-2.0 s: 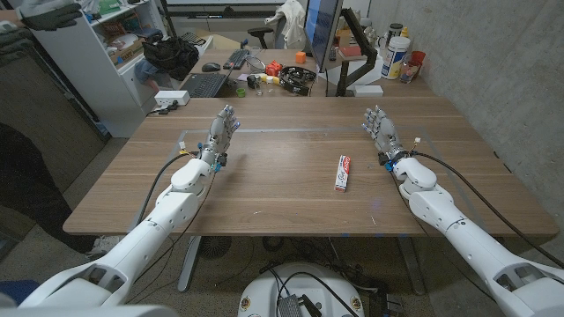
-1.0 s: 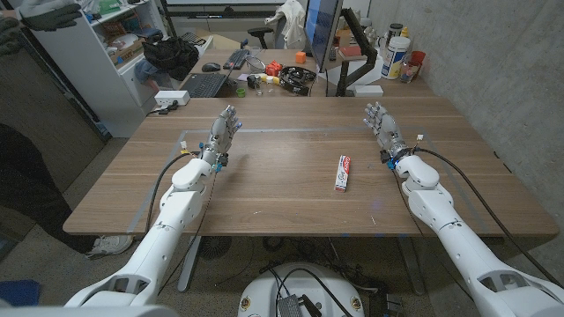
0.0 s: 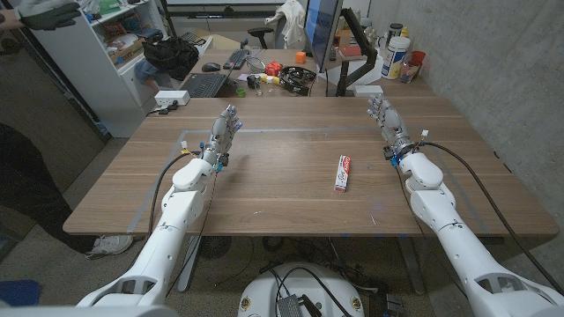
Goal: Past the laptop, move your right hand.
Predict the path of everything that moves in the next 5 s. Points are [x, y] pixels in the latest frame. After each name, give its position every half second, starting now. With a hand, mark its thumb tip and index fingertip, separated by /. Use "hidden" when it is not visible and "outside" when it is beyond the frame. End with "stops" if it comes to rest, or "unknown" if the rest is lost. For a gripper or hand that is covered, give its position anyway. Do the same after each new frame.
right robot hand: [368, 111]/[370, 99] [370, 107]/[373, 92] [372, 101]/[375, 87] [375, 97]/[376, 83] [379, 92]/[379, 79] [382, 89]/[381, 76] [384, 85]/[383, 72] [385, 82]/[383, 71] [387, 78]/[383, 69] [384, 79]/[379, 71] [381, 81]/[375, 73]

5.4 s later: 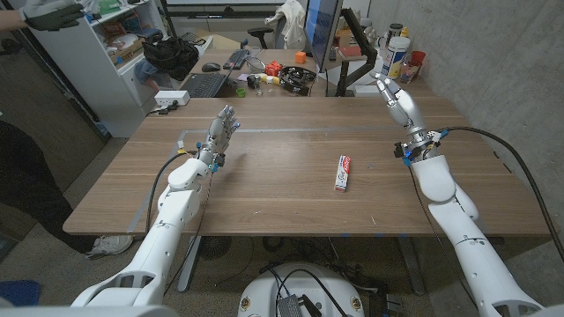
right robot hand: [378, 82]/[371, 75] [370, 86]/[363, 77] [363, 90]/[356, 81] [358, 94]/[352, 84] [354, 97]/[348, 87] [351, 101]/[345, 92] [348, 105]/[342, 97] [344, 110]/[339, 101] [341, 114]/[336, 106] [337, 117]/[332, 109] [334, 122]/[329, 113]

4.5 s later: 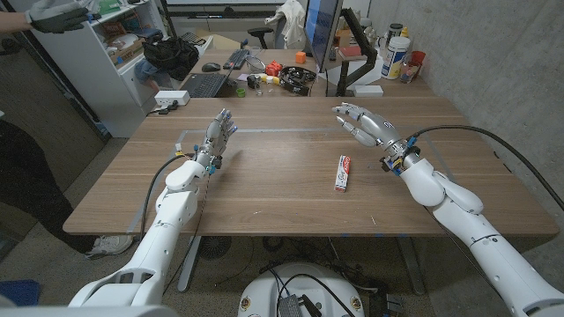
right robot hand: [337, 117]/[332, 109] [334, 122]/[329, 113] [333, 124]/[328, 116] [331, 127]/[327, 119] [328, 131]/[324, 123] [325, 133]/[321, 126] [323, 136]/[320, 129] [323, 139]/[321, 131] [321, 143]/[319, 134] [320, 145]/[320, 137] [319, 148]/[319, 140]

